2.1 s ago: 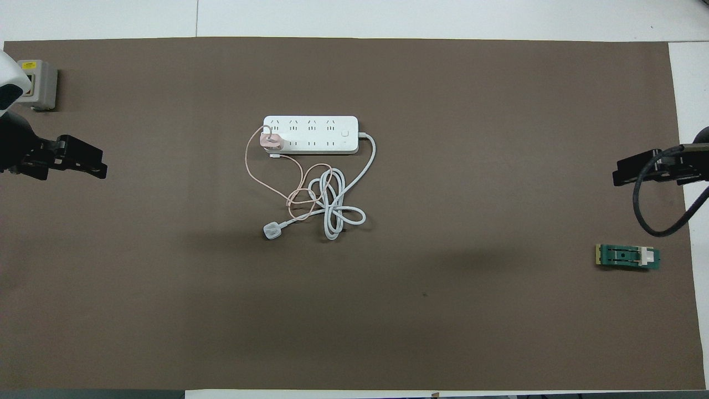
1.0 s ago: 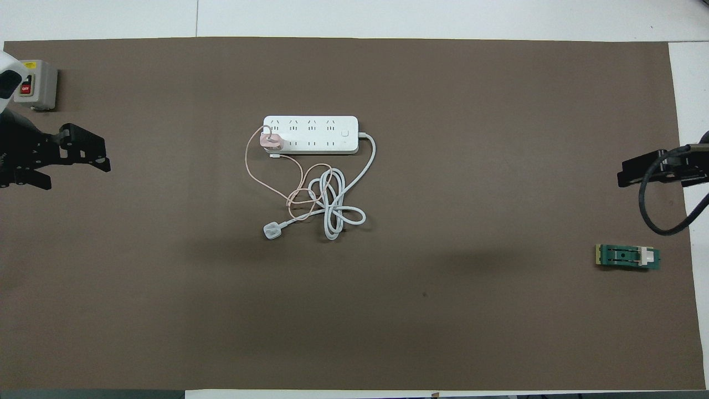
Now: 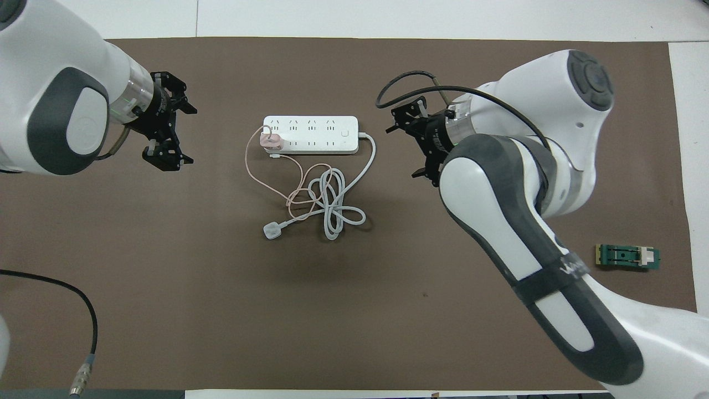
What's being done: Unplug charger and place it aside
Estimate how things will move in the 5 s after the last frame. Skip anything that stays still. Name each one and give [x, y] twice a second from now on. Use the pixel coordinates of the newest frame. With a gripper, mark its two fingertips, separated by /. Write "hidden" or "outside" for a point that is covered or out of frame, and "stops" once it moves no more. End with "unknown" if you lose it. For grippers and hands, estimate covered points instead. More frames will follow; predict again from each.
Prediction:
robot's left gripper: [190, 113]/[187, 159] [227, 89]/[239, 128] [249, 103]/[259, 142] [261, 113]/[269, 151] [263, 119]/[271, 157] [264, 120]/[271, 157] [263, 119]/[270, 156] [263, 118]/[270, 155] [263, 122]/[269, 152] [265, 134]/[268, 147] [265, 134]/[266, 146]
robot's right gripper: [416, 171]/[392, 131] [356, 156]/[346, 117] [338, 143]/[332, 105] [333, 145]/[326, 108] [337, 138]/[332, 101] [333, 141]/[329, 105] [332, 153]/[329, 118] stops

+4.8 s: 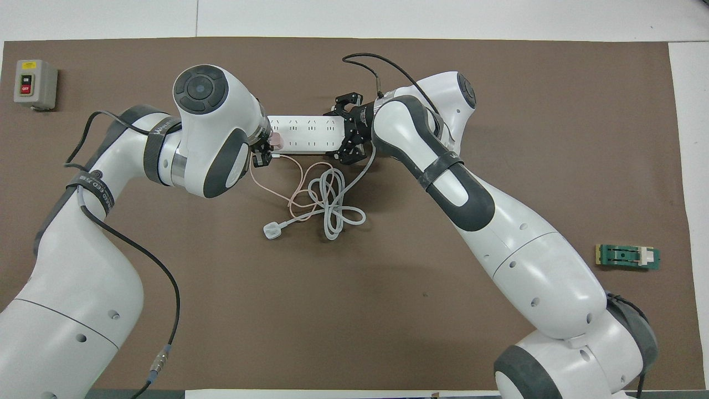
pink charger with cable: [271, 140] [249, 123] [172, 128] [67, 143] [70, 155] [139, 160] [146, 150] stops
robot's left gripper: [266, 134]/[267, 147] [242, 118]/[244, 132] [151, 121]/[149, 137] [64, 134]/[57, 149] [53, 148]/[43, 161] [64, 136]/[31, 174] [63, 153]/[12, 181] [59, 187]/outside [60, 196]/outside [63, 189]/[1, 193] [71, 188]/[10, 191]
robot's right gripper: [328, 153]/[325, 119] [328, 153]/[325, 119] [327, 152]/[325, 116] [358, 128]/[354, 86] [436, 130]/[422, 81] [561, 155]/[523, 112] [668, 156]/[606, 150] [676, 170]/[617, 173] [668, 168]/[610, 172] [677, 177]/[618, 181] [676, 177]/[616, 181]

